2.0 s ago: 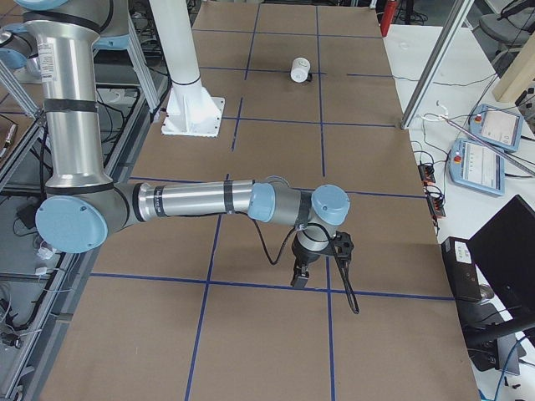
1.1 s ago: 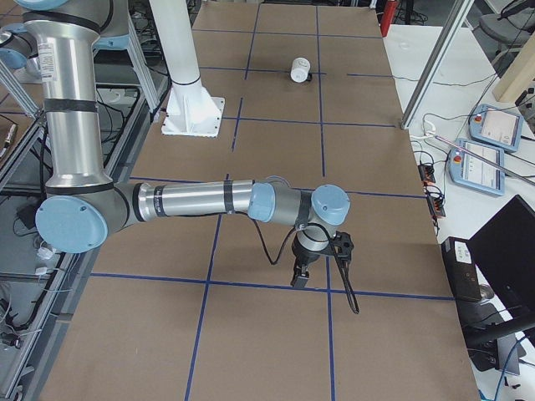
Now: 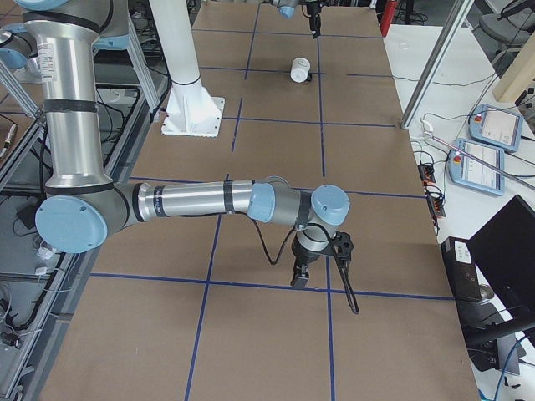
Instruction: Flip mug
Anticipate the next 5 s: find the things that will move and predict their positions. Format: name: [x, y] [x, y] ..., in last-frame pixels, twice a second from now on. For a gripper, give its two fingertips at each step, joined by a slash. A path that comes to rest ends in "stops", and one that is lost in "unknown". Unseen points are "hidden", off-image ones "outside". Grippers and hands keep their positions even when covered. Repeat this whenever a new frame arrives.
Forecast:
robot's left gripper: [315, 40]/[311, 42] [306, 48]/[307, 47] [301, 54]/[304, 52] [300, 63]/[302, 60] [299, 67]/[302, 64] [299, 69]/[301, 67] [299, 69]/[300, 68] [298, 65]/[298, 64] [296, 62]/[296, 62] [297, 67]/[297, 67] [300, 78]/[300, 78]

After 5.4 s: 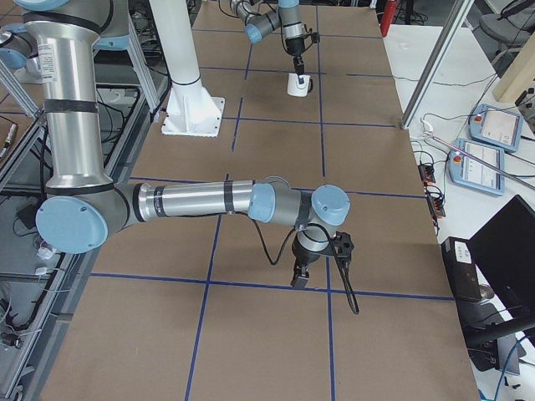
white mug with black handle: [298, 84] [292, 95] [291, 101] [291, 106] [290, 110] stops
robot's left gripper: [299, 86]/[299, 86] [291, 100]/[291, 101] [291, 107]/[291, 108] [287, 114]/[287, 114] [288, 116]/[288, 118] [288, 114]/[286, 122] [287, 106]/[285, 118] [299, 82]/[294, 94] [321, 51]/[313, 62] [331, 32]/[321, 41] [324, 17]/[317, 24]

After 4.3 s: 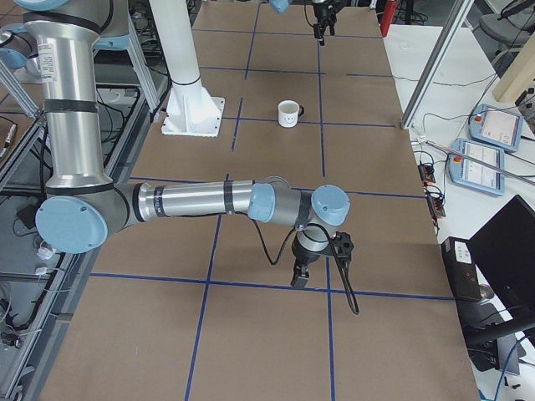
robot's left gripper: [329, 39]/[319, 49] [330, 22]/[321, 30] [318, 7]/[314, 15] outside outside stops

